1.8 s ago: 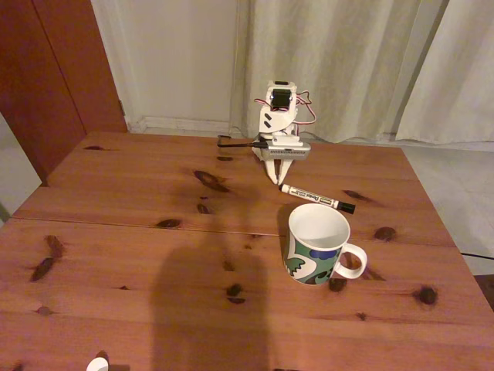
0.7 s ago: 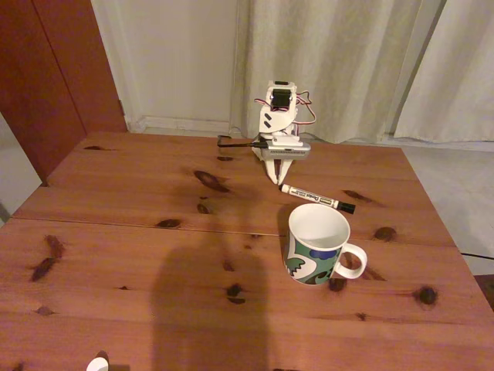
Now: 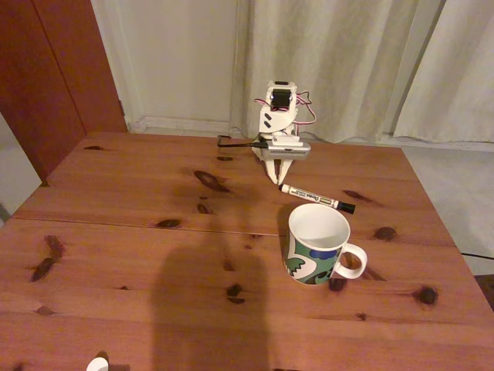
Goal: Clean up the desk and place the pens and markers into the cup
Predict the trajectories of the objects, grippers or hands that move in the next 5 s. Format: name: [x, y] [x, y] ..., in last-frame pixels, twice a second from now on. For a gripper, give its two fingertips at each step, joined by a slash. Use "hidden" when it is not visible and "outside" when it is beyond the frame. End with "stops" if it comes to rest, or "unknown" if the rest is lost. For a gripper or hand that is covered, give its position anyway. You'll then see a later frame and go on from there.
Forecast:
gripper: [274, 183]/[274, 183] [273, 183]/[273, 183] [272, 160]/[272, 160] [272, 170]/[272, 170] [282, 167]/[282, 167] [291, 178]/[291, 178] [292, 194]/[292, 194] [291, 196]/[297, 199] [294, 198]/[301, 201] [302, 192]/[310, 194] [298, 192]/[306, 195]

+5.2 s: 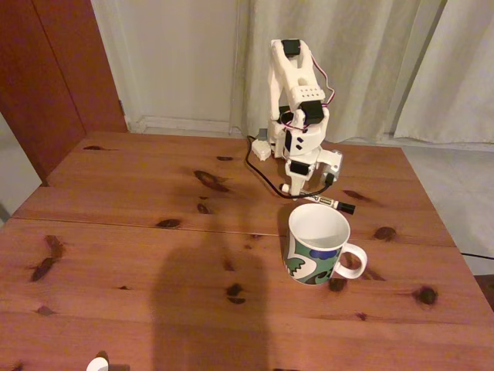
white marker with black cap: [317, 199] [317, 199] [312, 206] [316, 184] [330, 146] [337, 151] [324, 148] [331, 157] [360, 173] [351, 200] [341, 227]
gripper: [297, 196]/[305, 199] [297, 198]/[300, 199] [288, 209]/[292, 210] [289, 200]/[292, 200] [301, 178]/[305, 175] [307, 175]/[312, 172] [303, 178]/[305, 174] [306, 202]/[308, 199] [356, 203]/[359, 199] [347, 215]/[349, 212] [345, 218]/[350, 213]

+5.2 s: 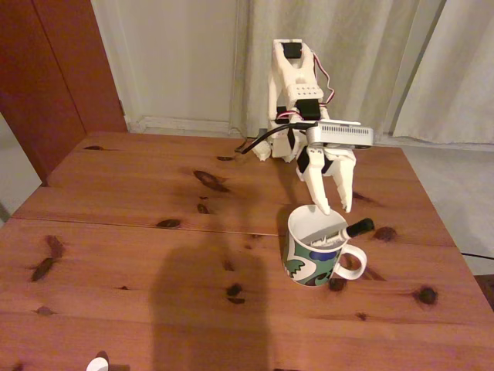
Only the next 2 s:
gripper: [344, 219]/[349, 212] [330, 219]/[331, 219] [298, 174]/[298, 174] [282, 193]/[282, 193] [277, 183]/[278, 184]

